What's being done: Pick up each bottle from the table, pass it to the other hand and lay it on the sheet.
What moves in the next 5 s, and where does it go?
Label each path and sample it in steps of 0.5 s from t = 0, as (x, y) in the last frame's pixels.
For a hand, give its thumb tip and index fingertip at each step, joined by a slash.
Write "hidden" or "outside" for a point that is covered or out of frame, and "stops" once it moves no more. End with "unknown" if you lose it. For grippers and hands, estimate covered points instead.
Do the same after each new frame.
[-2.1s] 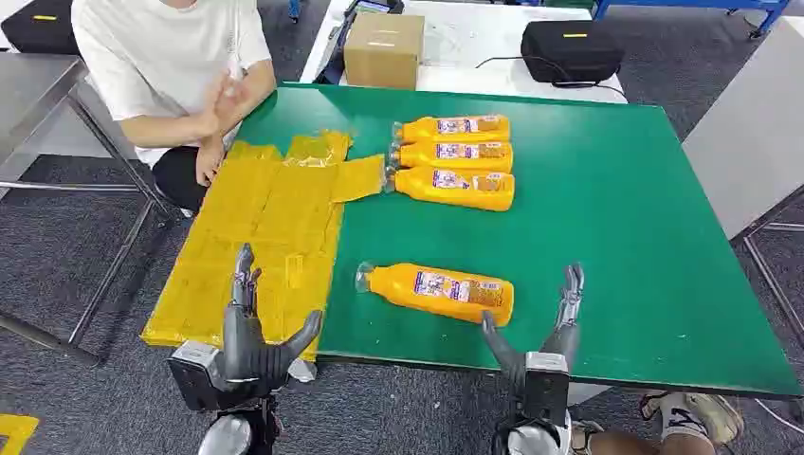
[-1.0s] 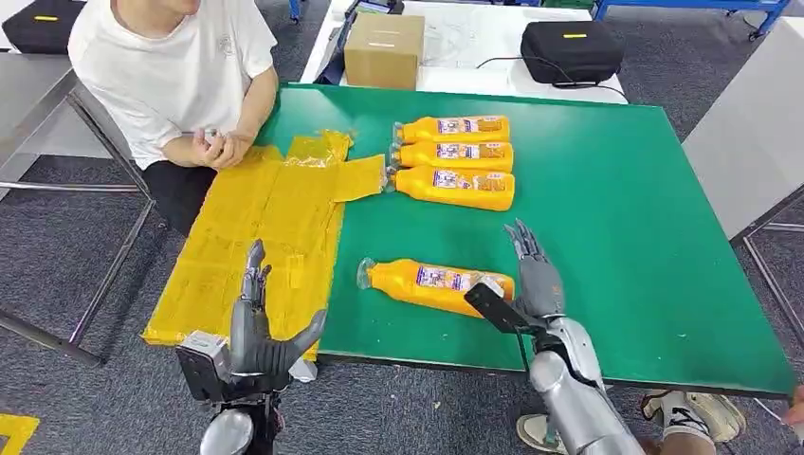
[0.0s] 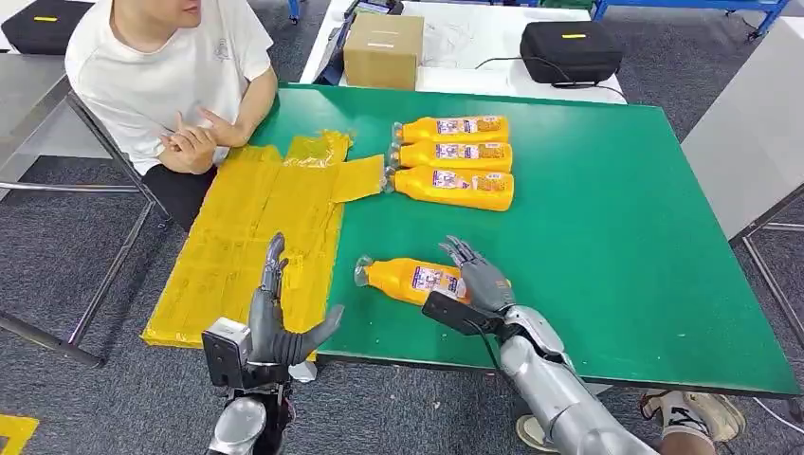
orange detergent bottle: (437, 285) (433, 283) (438, 275) (441, 271) (435, 275) (412, 278) (383, 279) (274, 283) (245, 279) (232, 285) (241, 275)
left robot hand: (339, 307)/(279, 234) (333, 305)/(269, 236) (322, 305)/(257, 239) (318, 305)/(253, 241) (319, 312)/(262, 249) (332, 325)/(281, 254) (353, 339)/(303, 254) (342, 337)/(299, 236) (314, 334)/(274, 235) (299, 333)/(264, 248) (298, 317)/(258, 247)
right robot hand: (435, 295)/(442, 240) (431, 298)/(440, 245) (437, 294)/(447, 249) (446, 292)/(453, 252) (438, 309)/(452, 264) (411, 325)/(436, 272) (380, 332)/(412, 275) (317, 342)/(301, 259) (291, 331)/(273, 255) (279, 329)/(259, 259) (285, 337)/(281, 257)
human hand on the left: (180, 116)/(207, 131) (173, 116)/(192, 113) (172, 120)/(190, 119) (172, 121)/(192, 119) (171, 127)/(189, 124) (167, 130)/(183, 127) (164, 130)/(179, 126) (165, 123)/(180, 118) (161, 132)/(176, 128) (131, 98)/(143, 87) (182, 93)/(194, 86)
human hand on the right: (203, 111)/(176, 141) (212, 111)/(176, 131) (202, 112)/(168, 135) (206, 115)/(171, 133) (204, 120)/(171, 137) (196, 121)/(165, 141) (191, 119)/(161, 141) (192, 118)/(162, 134) (188, 119)/(158, 142) (180, 121)/(163, 134) outside

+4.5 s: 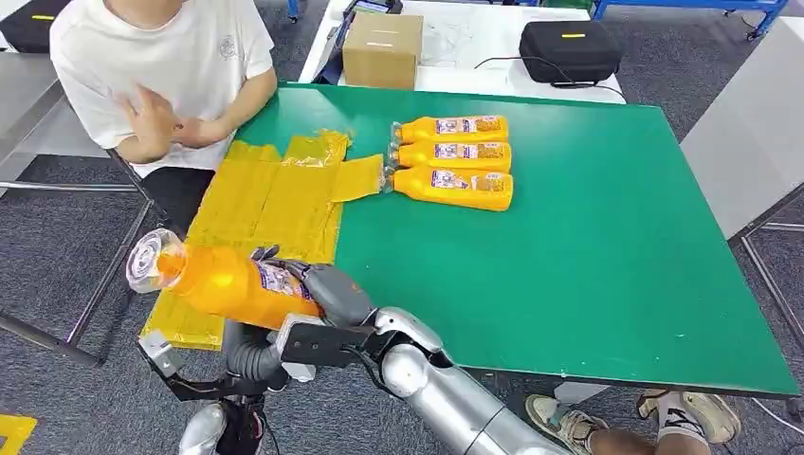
orange detergent bottle: (232, 285) (241, 275) (249, 264) (257, 254) (267, 249) (276, 244) (285, 241) (291, 244) (298, 247) (296, 234) (283, 198)
orange detergent bottle: (452, 187) (452, 187) (452, 187) (453, 192) (456, 218) (460, 244) (462, 268) (462, 282) (462, 297) stops
left robot hand: (299, 333)/(264, 248) (298, 317)/(258, 247) (296, 302)/(253, 246) (295, 287)/(250, 243) (296, 276)/(257, 235) (296, 264)/(264, 227) (297, 253)/(269, 215) (297, 242)/(266, 191) (297, 231)/(263, 167) (283, 230)/(237, 156) (248, 242)/(175, 166)
right robot hand: (279, 329)/(259, 259) (285, 337)/(281, 257) (291, 344)/(303, 255) (301, 348)/(328, 252) (321, 343)/(364, 244) (342, 337)/(400, 235) (359, 333)/(430, 229) (362, 331)/(431, 228) (365, 329)/(432, 228) (389, 329)/(447, 233) (444, 330)/(484, 247)
human hand on the left: (131, 98)/(143, 87) (182, 93)/(194, 86) (234, 87)/(245, 86) (285, 94)/(297, 97) (336, 146)/(355, 154) (387, 199)/(413, 212) (417, 237)/(449, 253) (366, 215)/(394, 232) (315, 193)/(338, 210) (276, 171)/(295, 190) (258, 149)/(269, 170)
human hand on the right: (180, 121)/(163, 134) outside outside outside outside outside (219, 141)/(206, 157) stops

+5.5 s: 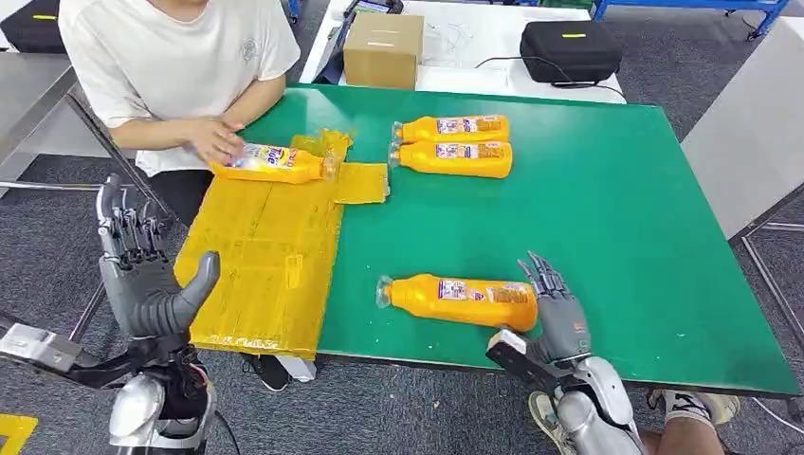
orange detergent bottle: (461, 300) (457, 298) (452, 293) (447, 288) (447, 285) (452, 270) (437, 258) (393, 262) (308, 289) (312, 299) (314, 293)
left robot hand: (212, 254)/(113, 176) (241, 252)/(149, 164) (262, 260)/(187, 167) (279, 270)/(229, 176) (283, 269)/(231, 178) (260, 261)/(210, 195) (306, 316)/(267, 234) (340, 345)/(308, 255) (353, 338)/(323, 248) (344, 338)/(314, 245) (346, 329)/(302, 258)
right robot hand: (500, 332)/(521, 260) (487, 327)/(503, 263) (482, 320)/(495, 263) (480, 310)/(490, 263) (481, 309)/(491, 264) (475, 323)/(495, 273) (453, 315)/(480, 263) (416, 321)/(440, 262) (356, 347)/(362, 273) (339, 356)/(348, 287) (326, 361)/(347, 277)
human hand on the left: (239, 127)/(242, 151) (288, 88)/(300, 95) (298, 91)/(310, 99) (298, 93)/(310, 101) (299, 93)/(312, 101) (298, 89)/(310, 98) (298, 88)/(310, 97) (298, 88)/(310, 96) (298, 87)/(310, 96) (286, 72)/(297, 78) (363, 123)/(386, 116)

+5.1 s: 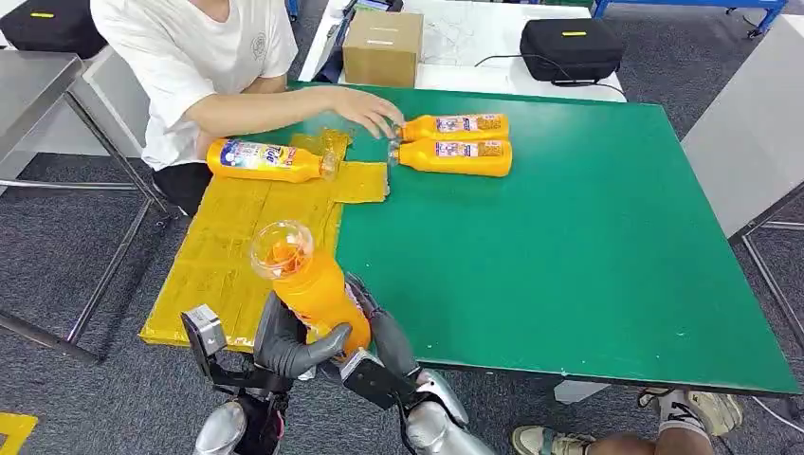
orange detergent bottle: (314, 292) (309, 279) (305, 261) (289, 268) (280, 272) (276, 266) (275, 260) (274, 253) (270, 230) (264, 191) (264, 191)
orange detergent bottle: (454, 156) (454, 156) (454, 156) (456, 206) (457, 278) (460, 303) stops
left robot hand: (347, 327)/(299, 260) (341, 312)/(290, 253) (329, 293)/(279, 245) (302, 292)/(273, 246) (295, 291)/(283, 248) (305, 282)/(298, 233) (311, 268)/(294, 203) (316, 254)/(290, 173) (305, 252)/(260, 162) (277, 266)/(204, 178) (273, 267)/(195, 179)
right robot hand: (323, 362)/(347, 275) (338, 351)/(356, 273) (366, 338)/(368, 266) (376, 337)/(376, 265) (376, 336)/(371, 265) (368, 334)/(361, 266) (370, 336)/(363, 268) (373, 337)/(366, 269) (388, 343)/(394, 272) (430, 347)/(458, 270) (485, 324)/(504, 252)
human hand on the left: (378, 133)/(404, 123) (413, 148)/(444, 142) (426, 156)/(459, 150) (426, 201)/(454, 200) (422, 265)/(444, 274) (426, 290)/(447, 300) (349, 267)/(357, 285) (272, 244)/(267, 270) (225, 211)/(219, 239) (222, 173)/(230, 195) (222, 173)/(230, 194)

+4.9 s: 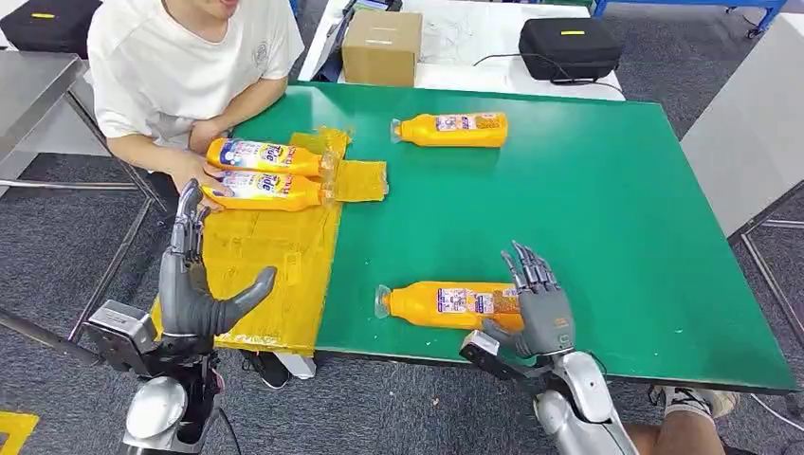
orange detergent bottle: (461, 304) (459, 297) (457, 295) (452, 288) (450, 284) (448, 284) (421, 285) (392, 286) (364, 287) (336, 288) (345, 296)
left robot hand: (273, 269)/(195, 181) (276, 259)/(197, 171) (282, 256)/(208, 168) (288, 260)/(222, 174) (291, 259)/(228, 175) (291, 264)/(229, 181) (301, 298)/(253, 210) (322, 318)/(272, 234) (345, 332)/(288, 254) (368, 345)/(305, 275) (374, 331)/(312, 273)
right robot hand: (485, 323)/(505, 251) (485, 326)/(499, 255) (479, 320)/(493, 255) (473, 305)/(484, 249) (474, 299)/(484, 252) (475, 299)/(485, 256) (447, 324)/(459, 277) (415, 340)/(429, 285) (383, 352)/(400, 290) (352, 363)/(371, 294) (345, 364)/(376, 307)
human hand on the left: (222, 173)/(230, 194) (222, 172)/(231, 194) (221, 172)/(228, 194) (220, 173)/(223, 197) (221, 173)/(220, 197) (221, 174)/(220, 197) (222, 175)/(228, 197) (222, 174)/(230, 197) (222, 174)/(230, 196) (221, 174)/(230, 195) (251, 165)/(268, 171)

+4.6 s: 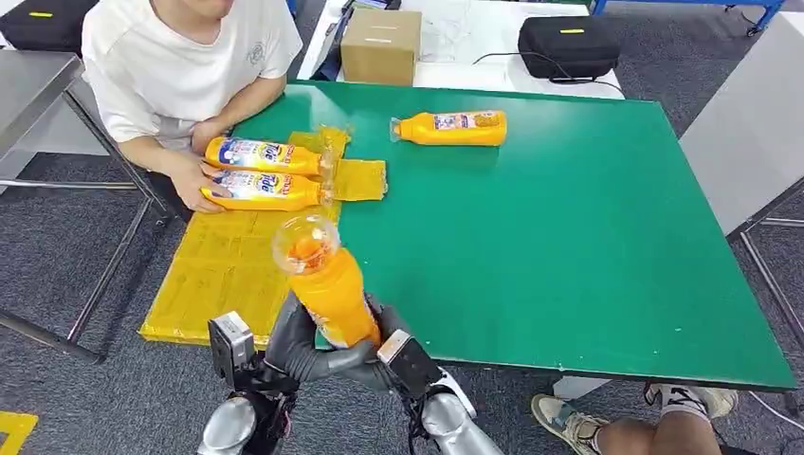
orange detergent bottle: (330, 288) (348, 299) (357, 301) (360, 287) (324, 261) (279, 233) (274, 257) (276, 277) (276, 293) (279, 303) (275, 290)
orange detergent bottle: (454, 129) (454, 129) (454, 129) (456, 130) (454, 199) (450, 284) (447, 295) stops
left robot hand: (373, 348)/(308, 279) (374, 327)/(313, 272) (377, 315)/(319, 266) (382, 301)/(327, 251) (349, 277)/(314, 224) (306, 250)/(294, 195) (303, 278)/(309, 224) (306, 301)/(329, 245) (309, 302)/(327, 235) (327, 263)/(316, 188) (295, 227)/(246, 144)
right robot hand: (345, 366)/(366, 295) (345, 364)/(378, 310) (346, 364)/(385, 315) (340, 352)/(391, 295) (388, 323)/(429, 252) (450, 289)/(476, 204) (437, 287)/(459, 198) (421, 287)/(436, 191) (406, 295)/(414, 184) (413, 292)/(423, 186) (414, 295)/(428, 199)
human hand on the left: (221, 173)/(230, 195) (258, 163)/(277, 165) (378, 127)/(405, 124) (421, 128)/(446, 125) (417, 193)/(442, 195) (410, 270)/(435, 279) (329, 172)/(349, 184) (233, 91)/(247, 108) (157, 182)/(177, 206) (176, 198)/(199, 224) (258, 269)/(248, 296)

